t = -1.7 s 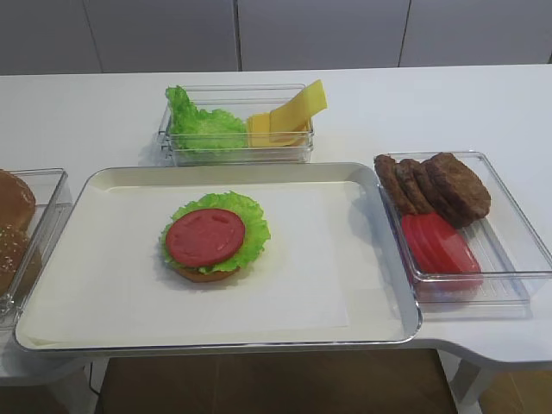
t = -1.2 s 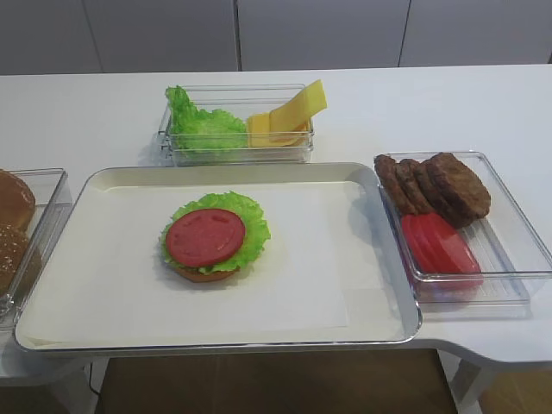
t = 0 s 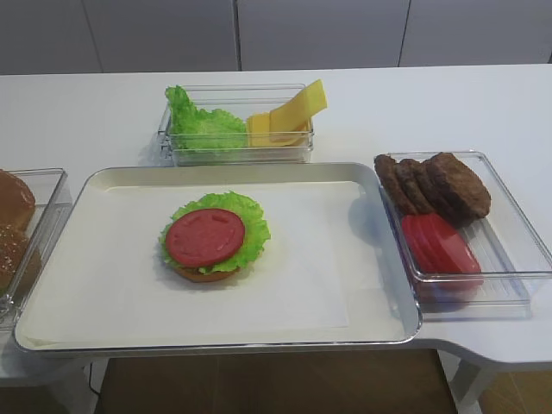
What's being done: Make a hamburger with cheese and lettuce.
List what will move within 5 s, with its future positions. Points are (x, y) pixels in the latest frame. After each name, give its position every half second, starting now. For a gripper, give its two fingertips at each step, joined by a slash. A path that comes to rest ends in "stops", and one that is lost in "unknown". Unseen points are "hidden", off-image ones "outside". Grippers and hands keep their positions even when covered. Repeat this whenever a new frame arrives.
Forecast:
brown meat patty: (394, 185) (394, 185) (394, 185) (394, 185) (395, 185) (396, 186) (396, 182) (394, 154) (393, 107) (339, 122) (267, 157)
robot's right gripper: outside outside (375, 90)/(408, 86) (367, 155)/(396, 145) (370, 177)/(391, 169) (376, 180)/(391, 174) (379, 178)/(390, 173) (377, 137)/(388, 133) (386, 79)/(399, 76) (319, 77)/(333, 73) (232, 124)/(244, 118)

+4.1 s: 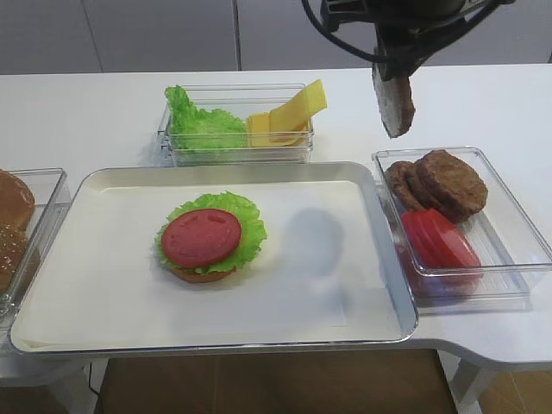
brown meat patty: (393, 95) (322, 130) (250, 166) (231, 181) (229, 187) (230, 190) (229, 192) (228, 196) (229, 198) (227, 198) (224, 198)
robot's right gripper: (382, 71)/(395, 68) (307, 86)/(321, 82) (219, 140)/(232, 135) (214, 165)/(225, 159) (210, 170)/(221, 163) (211, 174)/(221, 167) (209, 177)/(219, 170) (208, 184)/(218, 176) (208, 184)/(218, 177) (207, 185)/(219, 176) (199, 189)/(225, 171)

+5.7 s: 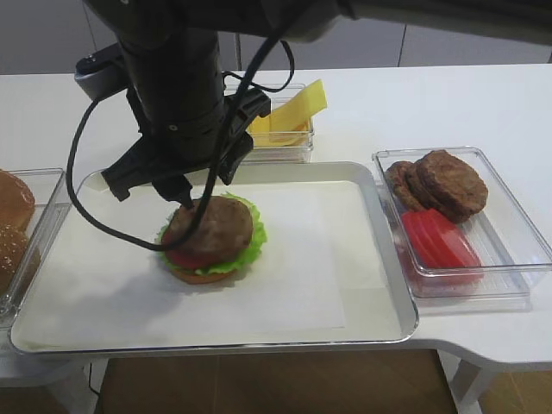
robot's right gripper: (188, 200)/(220, 180) (180, 208)/(218, 184) (233, 164)/(271, 150) (370, 49)/(410, 46) (486, 55)/(531, 54) outside outside outside outside outside outside

